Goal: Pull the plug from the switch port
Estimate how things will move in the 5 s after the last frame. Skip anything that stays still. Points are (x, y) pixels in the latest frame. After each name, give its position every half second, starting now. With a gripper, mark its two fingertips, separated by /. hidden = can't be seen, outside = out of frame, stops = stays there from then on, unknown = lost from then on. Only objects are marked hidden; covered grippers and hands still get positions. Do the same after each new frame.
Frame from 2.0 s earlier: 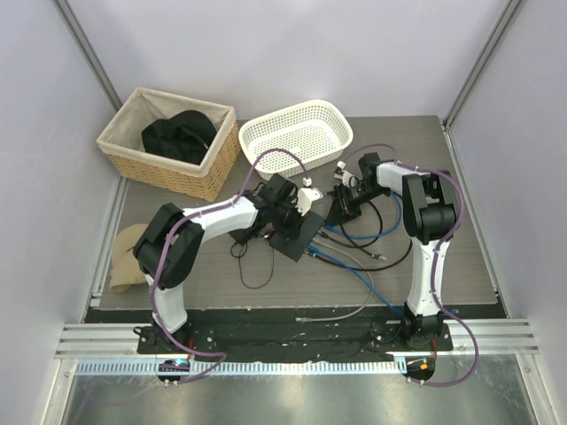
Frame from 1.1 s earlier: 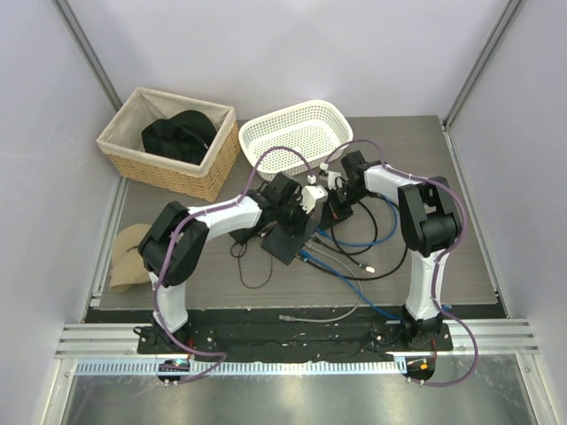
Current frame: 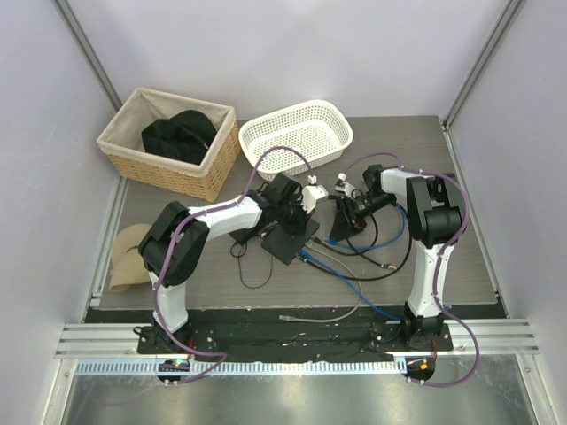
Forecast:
blue ethernet cable: (384, 232) (384, 232) (384, 232) (411, 217) (438, 202) (441, 207) stops
long black ethernet cable: (374, 253) (375, 254) (375, 254) (384, 253) (394, 252) stops
robot's left gripper: (304, 232)/(304, 232) (304, 232)/(304, 232) (304, 232)/(304, 232) (304, 232)/(304, 232) (304, 231)/(305, 232) (300, 231)/(300, 232) (279, 226)/(279, 227) (277, 232)/(277, 232) (278, 238)/(278, 238) stops
robot's right gripper: (330, 238)/(335, 240) (336, 246)/(342, 242) (342, 242)/(342, 242) (365, 167)/(365, 167) (407, 153)/(407, 153) (385, 159)/(400, 155) (332, 190)/(345, 185) (321, 215)/(329, 216) (319, 232)/(326, 234) (312, 238)/(318, 240) (311, 238)/(316, 240)

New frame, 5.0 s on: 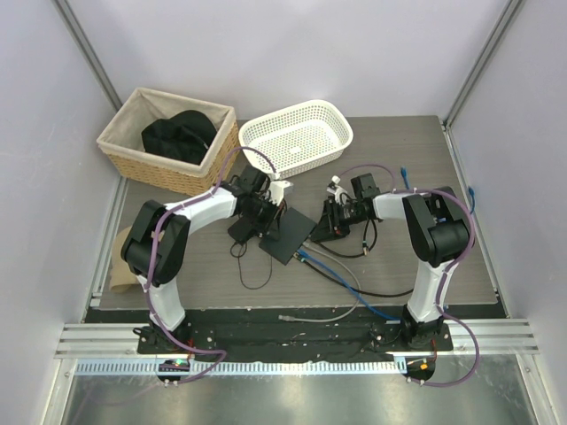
robot's left gripper: (279, 237)/(279, 238) (281, 238)/(281, 238) (281, 238)/(281, 238) (279, 240)/(283, 242) (282, 240)/(285, 242) (282, 240)/(285, 242) (282, 239)/(285, 240) (282, 239)/(286, 240) (282, 239)/(285, 240) (285, 238)/(288, 240) (289, 238)/(292, 240)

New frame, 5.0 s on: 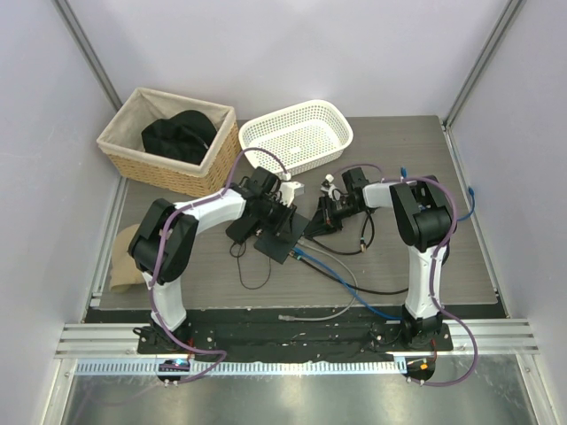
black network switch: (283, 236) (283, 236) (282, 235) (282, 235) (282, 235) (282, 235) (282, 235) (286, 233) (296, 233) stops
short black ethernet cable: (350, 228) (350, 228) (352, 224) (386, 218) (416, 198) (399, 212) stops
grey ethernet cable: (332, 288) (332, 288) (332, 287) (332, 287) (332, 287) (332, 287) (332, 287) (334, 286) (341, 287) stops
blue ethernet cable: (365, 298) (365, 298) (365, 298) (365, 298) (365, 298) (365, 298) (365, 298) (367, 298) (374, 296) stops
long black ethernet cable: (390, 253) (390, 253) (391, 251) (393, 247) (395, 240) (391, 245) (391, 245) (392, 245) (397, 246) stops
robot's left gripper: (289, 238)/(292, 240) (290, 237)/(293, 239) (290, 237)/(293, 239) (290, 236)/(293, 238) (289, 236)/(292, 238) (267, 224)/(277, 231) (247, 243)/(260, 251) (251, 245)/(263, 251) (272, 243)/(283, 250) (260, 234)/(268, 242) (283, 240)/(283, 240)
robot's right gripper: (307, 236)/(309, 237) (307, 235)/(309, 236) (311, 235)/(312, 236) (344, 217)/(345, 218) (384, 185)/(389, 186) (357, 175)/(379, 172) (317, 228)/(334, 231) (310, 228)/(325, 232) (310, 229)/(324, 232) (321, 233)/(334, 233) (323, 238)/(334, 238)

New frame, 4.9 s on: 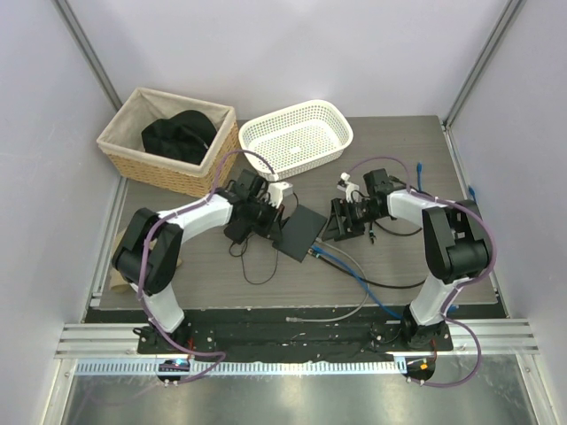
robot's right gripper: (323, 238)/(335, 239) (319, 238)/(327, 240) (316, 237)/(323, 240) (316, 238)/(321, 240) stops

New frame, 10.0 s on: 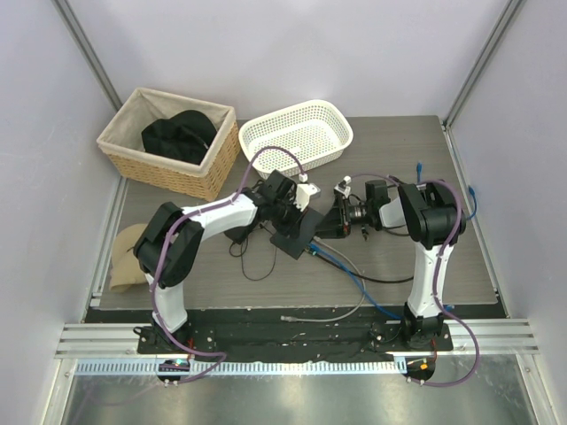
black network switch: (298, 232) (297, 233) (298, 235) (296, 233) (292, 223) (291, 217) (295, 213) (299, 211) stops
grey ethernet cable: (340, 286) (340, 287) (342, 289) (338, 288) (335, 282) (335, 278) (335, 277) (335, 277) (337, 279) (341, 278) (372, 242)
blue ethernet cable: (373, 295) (372, 297) (371, 297) (369, 296) (365, 291) (364, 288) (362, 286) stops
robot's left gripper: (298, 235)/(298, 235) (298, 236)/(298, 236) (298, 238)/(299, 238) (298, 238)/(298, 238) (300, 232)/(300, 232) (305, 234)/(305, 234) (298, 231)/(298, 231) (296, 230)/(296, 230) (296, 216)/(296, 216) (298, 211)/(299, 211) (292, 216)/(292, 216)
robot's right gripper: (315, 230)/(316, 236) (312, 235)/(318, 242) (314, 243)/(318, 248) (316, 246)/(316, 247) (310, 227)/(310, 228) (312, 229)/(313, 229) (315, 222)/(315, 222) (316, 223)/(316, 223) (318, 224)/(318, 224) (321, 228)/(322, 228) (365, 177)/(366, 178)

